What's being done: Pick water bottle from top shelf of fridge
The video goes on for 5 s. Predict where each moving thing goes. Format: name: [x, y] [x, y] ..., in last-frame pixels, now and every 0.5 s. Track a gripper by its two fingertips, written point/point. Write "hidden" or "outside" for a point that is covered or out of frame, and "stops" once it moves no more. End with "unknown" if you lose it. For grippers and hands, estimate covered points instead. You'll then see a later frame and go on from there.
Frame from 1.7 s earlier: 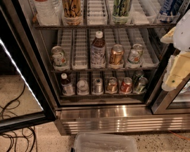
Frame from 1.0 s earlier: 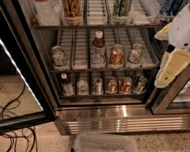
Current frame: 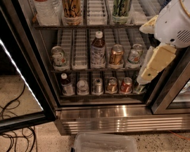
robot gripper with yellow fingers: [141, 82]/[140, 29] [116, 75]/[119, 19] [89, 68]/[93, 8] [69, 64]/[75, 0] [58, 60]/[67, 0] [46, 55]/[57, 0] [39, 47]/[51, 0] [35, 42]/[47, 0] [35, 39]/[48, 0] [36, 35]/[49, 0] [37, 31]/[50, 0]

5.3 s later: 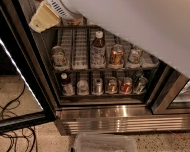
robot gripper with yellow fingers: [33, 28]/[47, 0] [27, 25]/[44, 0] [29, 18]/[47, 0] [32, 18]/[51, 0] [35, 17]/[54, 0] [38, 14]/[58, 0] [39, 6]/[61, 0] [24, 1]/[54, 0] [15, 0]/[49, 0] [8, 0]/[46, 0] [4, 0]/[44, 0]

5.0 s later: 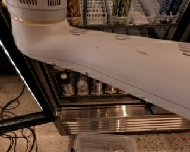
robot gripper with yellow fingers: [4, 0]/[44, 0] [2, 0]/[40, 0] [3, 0]/[37, 0] [11, 0]/[39, 1] [20, 1]/[45, 4] [26, 3]/[50, 4] [28, 1]/[52, 1] [28, 0]/[51, 0] [29, 0]/[53, 0] [32, 0]/[56, 0] [34, 0]/[56, 0]

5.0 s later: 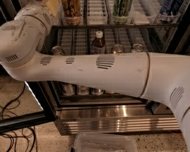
clear plastic water bottle: [44, 6] [44, 5] [44, 4] [43, 2] [43, 1] hidden hidden hidden [51, 2] [66, 10] [78, 18]
robot gripper with yellow fingers: [34, 0]/[56, 0] [35, 0]/[55, 0] [35, 0]/[54, 0] [35, 0]/[54, 0] [34, 0]/[54, 0] [33, 0]/[54, 0] [32, 0]/[53, 0] [36, 1]/[57, 0] [38, 3]/[59, 0] [55, 17]/[75, 4] [69, 26]/[88, 11]

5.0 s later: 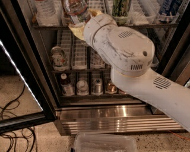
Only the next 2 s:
clear plastic water bottle: [78, 18] [86, 26] [90, 31] [94, 36] [93, 37]
robot gripper with yellow fingers: [69, 26]/[88, 11] [76, 35]/[96, 21] [78, 40]/[99, 26] [82, 44]/[104, 31] [81, 45]/[104, 32]

